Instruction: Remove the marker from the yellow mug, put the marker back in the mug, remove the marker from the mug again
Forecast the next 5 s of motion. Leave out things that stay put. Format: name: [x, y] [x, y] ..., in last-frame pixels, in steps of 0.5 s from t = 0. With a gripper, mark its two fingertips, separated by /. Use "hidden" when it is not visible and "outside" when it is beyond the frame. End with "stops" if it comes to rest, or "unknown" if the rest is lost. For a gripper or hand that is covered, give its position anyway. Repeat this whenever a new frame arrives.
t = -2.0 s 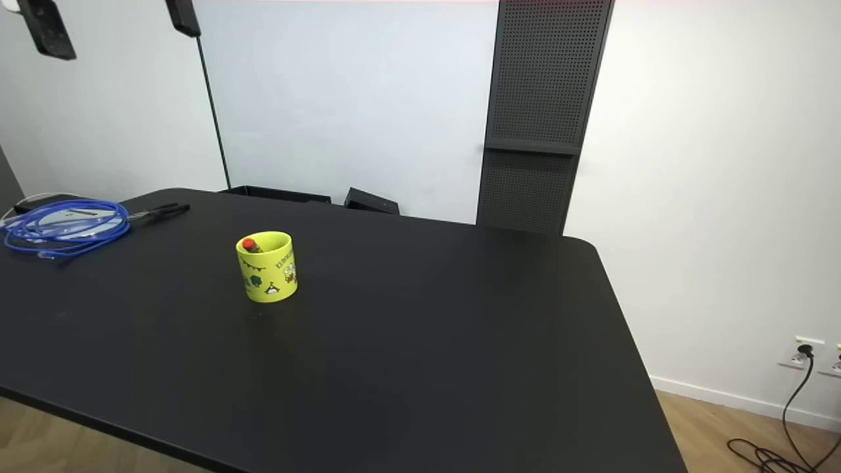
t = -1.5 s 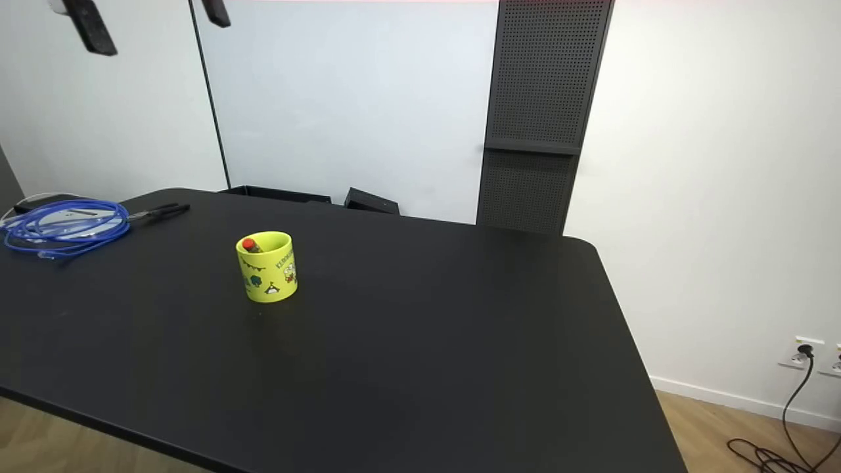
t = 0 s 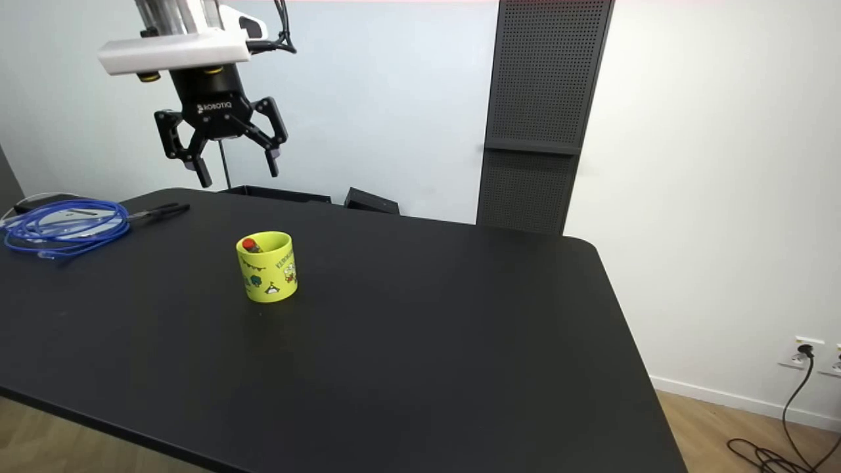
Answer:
gripper: [273, 176]/[210, 185] [270, 195]/[208, 207] [281, 219]/[221, 232] [283, 232]/[224, 244] [271, 250]/[239, 257] [254, 261]/[253, 261] [258, 251]/[238, 255] [265, 241]/[229, 249] [277, 238]/[225, 248] [279, 237]/[226, 247] [260, 240]/[232, 244]

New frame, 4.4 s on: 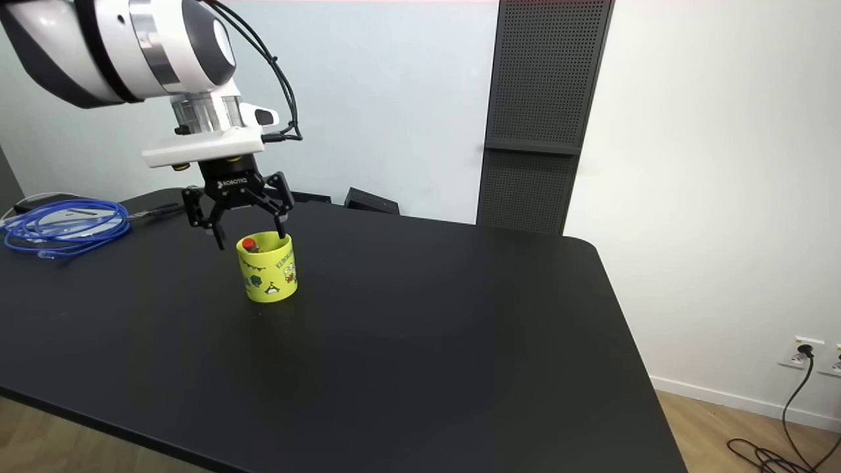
red-capped marker: [264, 263] [264, 263] [263, 261] [263, 261] [263, 261] [263, 261] [263, 261] [265, 260] [267, 252] [264, 229] [268, 188]
gripper: [280, 238]/[226, 248] [263, 239]/[230, 245] [253, 237]/[250, 237] [260, 234]/[251, 235] [270, 236]/[231, 240] [274, 235]/[217, 241] [275, 251]/[226, 257] [263, 250]/[243, 253] [259, 247]/[246, 249] [255, 220]/[242, 222] [257, 172]/[244, 176]

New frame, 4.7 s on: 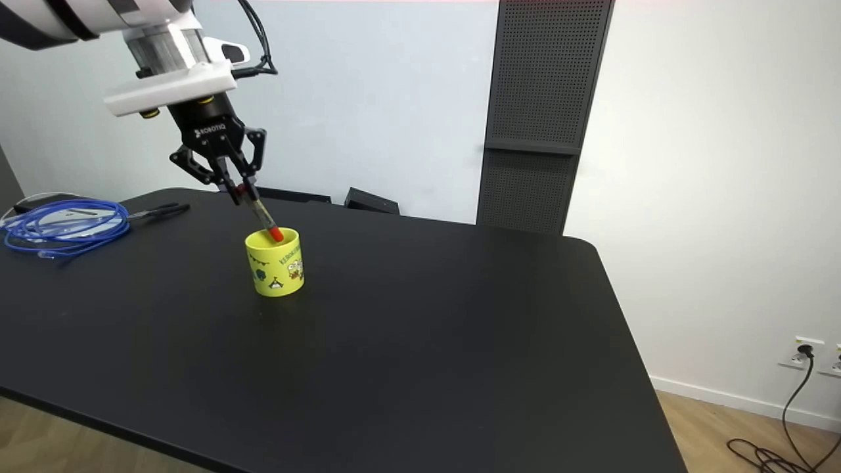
red-capped marker: [261, 214] [274, 165] [312, 175] [333, 199] [316, 238] [312, 281] [318, 281] stops
gripper: [254, 200]/[240, 203] [265, 151]/[252, 157] [307, 151]/[295, 156] [336, 191]/[324, 193] [316, 226]/[300, 226] [349, 218]/[307, 216] [378, 213]/[323, 215] [355, 231]/[297, 236] [363, 249]/[308, 254] [365, 247]/[312, 254] [368, 257]/[317, 266]

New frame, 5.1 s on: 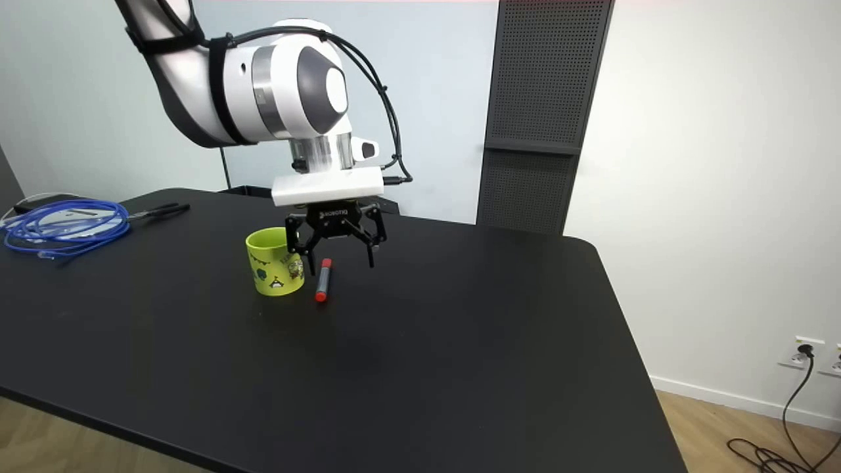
red-capped marker: [323, 280] [324, 280] [326, 280] [330, 279] [332, 274] [314, 242] [290, 207] [280, 216] [270, 224] [265, 233] [269, 250]
gripper: [369, 266]/[317, 273] [367, 283]/[315, 288] [357, 281]/[308, 288] [347, 287]/[322, 290] [340, 285]/[329, 287] [335, 254]/[323, 256] [297, 206]/[283, 209] [271, 204]/[256, 206] [260, 219]/[244, 220] [269, 234]/[255, 235] [276, 237]/[255, 237]

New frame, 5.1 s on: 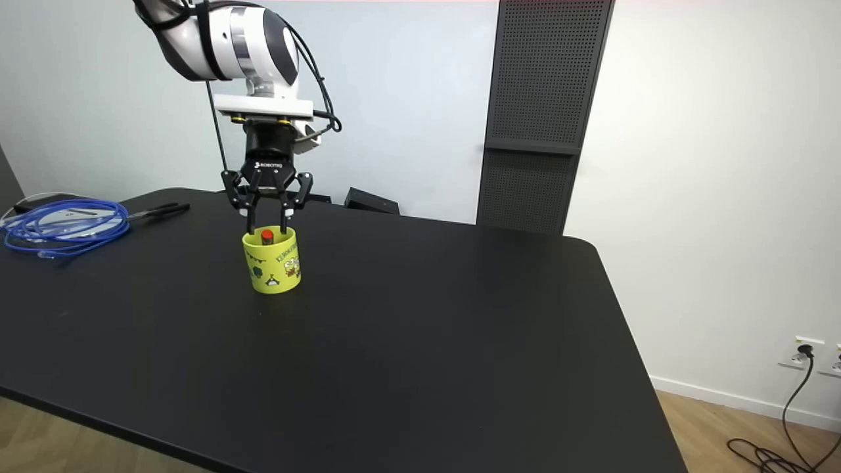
gripper: [281, 235]/[252, 235] [294, 217]/[240, 221] [282, 210]/[233, 218] [279, 191]/[231, 203] [286, 188]/[237, 201] [282, 210]/[230, 214] [302, 216]/[250, 217] [301, 226]/[248, 227] [292, 240]/[256, 241] [274, 242]/[261, 242] [270, 230]/[257, 231]

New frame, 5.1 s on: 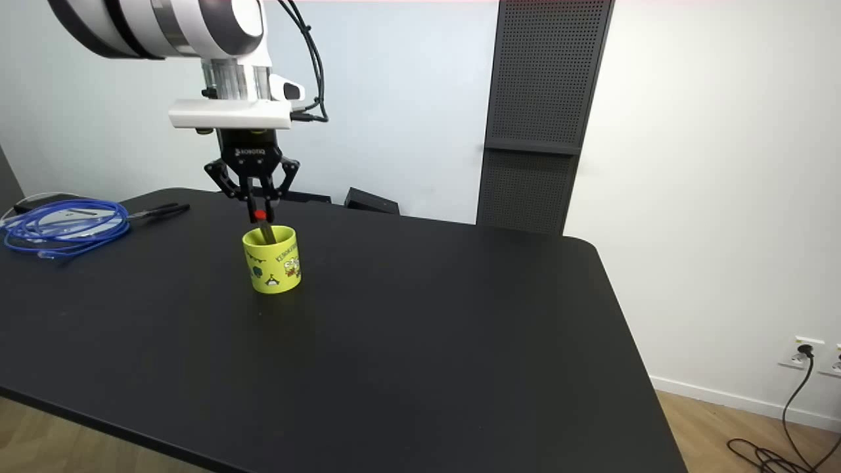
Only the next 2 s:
red-capped marker: [268, 236] [275, 195] [306, 179] [329, 201] [330, 222]
gripper: [270, 221]/[256, 222] [274, 176]/[261, 179] [303, 158]/[289, 161] [337, 184]/[325, 186] [333, 220]/[316, 222]

